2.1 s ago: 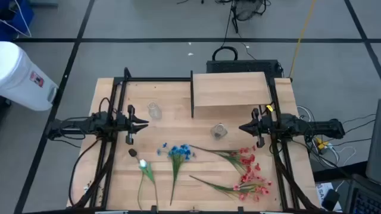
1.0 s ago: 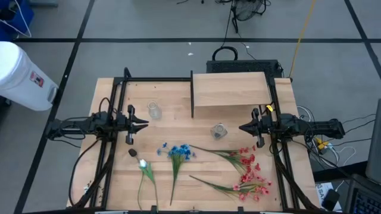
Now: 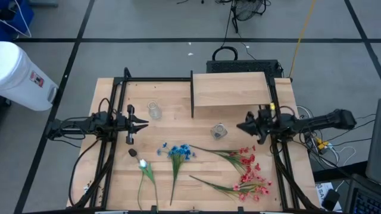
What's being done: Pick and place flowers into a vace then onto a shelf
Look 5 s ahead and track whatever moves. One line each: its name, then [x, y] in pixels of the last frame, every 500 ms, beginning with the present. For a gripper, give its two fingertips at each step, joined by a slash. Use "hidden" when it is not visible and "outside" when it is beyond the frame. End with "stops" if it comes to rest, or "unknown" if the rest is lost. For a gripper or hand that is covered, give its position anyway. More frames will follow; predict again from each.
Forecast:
red flower bunch: [236, 159] [236, 159] [236, 159] [236, 159] [236, 159] [236, 159] [236, 159] [236, 159] [239, 157] [244, 152] [245, 144]
pink flower bunch: [238, 188] [238, 188] [238, 188] [238, 188] [238, 188] [238, 188] [238, 188] [238, 188] [238, 188] [241, 184] [247, 172]
robot's left gripper: [149, 122]/[149, 125] [147, 120]/[147, 123] [147, 120]/[147, 123] [147, 119]/[147, 122] [147, 119]/[147, 122] [143, 116]/[143, 119] [140, 114]/[140, 117] [140, 114]/[140, 117] [141, 112]/[141, 115] [141, 109]/[141, 112] [142, 107]/[142, 110]
robot's right gripper: [235, 128]/[235, 128] [223, 160]/[223, 160] [212, 154]/[212, 154] [215, 152]/[216, 146] [219, 155]/[220, 148] [219, 155]/[220, 149] [219, 155]/[220, 150] [220, 153]/[220, 153] [221, 153]/[221, 153] [226, 149]/[226, 149] [228, 141]/[228, 141]

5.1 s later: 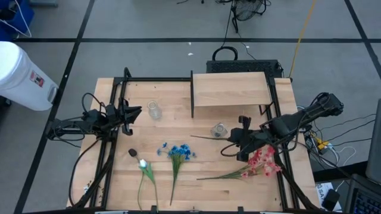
red flower bunch: [245, 143] [246, 132] [251, 129] [256, 125] [258, 117] [259, 115] [260, 116] [263, 113] [259, 112] [253, 117] [254, 121]
pink flower bunch: [249, 169] [245, 149] [248, 152] [249, 153] [248, 147] [249, 143] [249, 142] [250, 141] [247, 136] [242, 147] [234, 184]
robot's right gripper: [228, 140]/[228, 139] [229, 134]/[229, 134] [240, 138]/[240, 138] [241, 127]/[241, 127] [239, 120]/[239, 120] [239, 119]/[239, 119] [242, 118]/[242, 118] [245, 118]/[245, 118] [241, 111]/[241, 111] [234, 134]/[234, 134] [244, 112]/[244, 112]

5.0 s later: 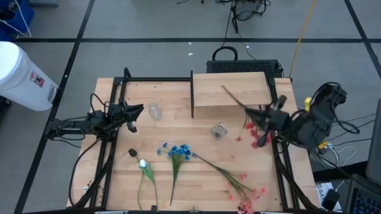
red flower bunch: [254, 121] [258, 115] [261, 111] [260, 104] [261, 95] [263, 102] [265, 107] [267, 109] [259, 106] [254, 106] [251, 106]
robot's left gripper: [144, 105]/[145, 107] [144, 105]/[145, 107] [144, 106]/[145, 108] [145, 106]/[146, 108] [146, 107]/[146, 109] [146, 108]/[147, 110] [147, 110]/[148, 112] [151, 111]/[152, 112] [178, 110]/[179, 115] [198, 115]/[199, 124] [202, 120]/[202, 126]
robot's right gripper: [244, 112]/[244, 112] [240, 114]/[240, 114] [239, 115]/[239, 115] [237, 106]/[237, 106] [238, 99]/[238, 99] [238, 109]/[238, 109] [242, 111]/[242, 111] [243, 110]/[243, 110] [235, 110]/[235, 110] [231, 110]/[231, 110] [229, 111]/[229, 111]

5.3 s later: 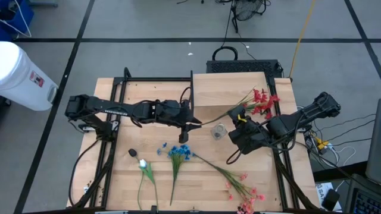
red flower bunch: [249, 106] [249, 106] [249, 107] [251, 104] [255, 100] [258, 93] [263, 93] [262, 89] [263, 90] [264, 93] [265, 95]
robot's left gripper: [202, 123]/[202, 126] [201, 124]/[201, 125] [202, 123]/[202, 123] [202, 121]/[202, 122] [204, 117]/[204, 117] [209, 111]/[209, 112] [212, 114]/[212, 114] [220, 117]/[220, 117] [221, 121]/[221, 121] stops
robot's right gripper: [228, 111]/[228, 111] [226, 113]/[226, 113] [227, 110]/[227, 109] [231, 107]/[232, 104] [238, 108]/[243, 101] [247, 111]/[253, 103] [247, 118]/[252, 111] [239, 125]/[243, 118] [234, 118]/[236, 111] [225, 117]/[226, 111] [219, 117]/[220, 112]

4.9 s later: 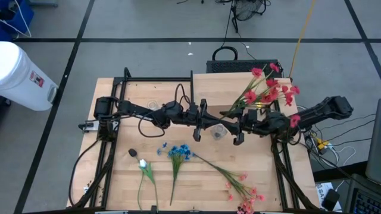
red flower bunch: [266, 95] [264, 97] [259, 100] [241, 109] [238, 108] [237, 107] [239, 106] [247, 107] [249, 113] [238, 118] [234, 127]
robot's left gripper: [221, 121]/[221, 121] [221, 120]/[221, 122] [221, 113]/[221, 121] [220, 109]/[219, 118] [218, 107]/[216, 113] [217, 104]/[214, 111] [214, 104]/[212, 113] stops
robot's right gripper: [219, 118]/[220, 112] [219, 116]/[219, 116] [224, 117]/[224, 117] [220, 120]/[220, 120] [219, 121]/[219, 120] [221, 121]/[221, 121] [220, 122]/[221, 121] [220, 122]/[221, 121] [221, 124]/[221, 123] [219, 125]/[221, 120] [223, 131]/[225, 124]

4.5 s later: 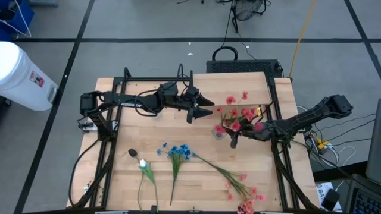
red flower bunch: [238, 118] [234, 127] [227, 127] [220, 127] [223, 130] [225, 131] [225, 131] [226, 131] [228, 135] stops
pink flower bunch: [235, 184] [235, 184] [235, 184] [235, 184] [235, 184] [235, 184] [235, 184] [235, 184] [235, 184] [240, 179] [242, 177]
robot's left gripper: [214, 104]/[213, 112] [213, 105]/[212, 113] [213, 105]/[213, 113] [213, 107]/[212, 115] [210, 129]/[209, 139] [204, 136]/[204, 148] [207, 146]/[206, 152] [209, 153]/[207, 161] [207, 155]/[205, 163] [208, 159]/[208, 162] [207, 161]/[207, 161]
robot's right gripper: [219, 125]/[221, 120] [223, 131]/[225, 124] [228, 133]/[229, 126] [229, 135]/[230, 129] [231, 145]/[231, 138] stops

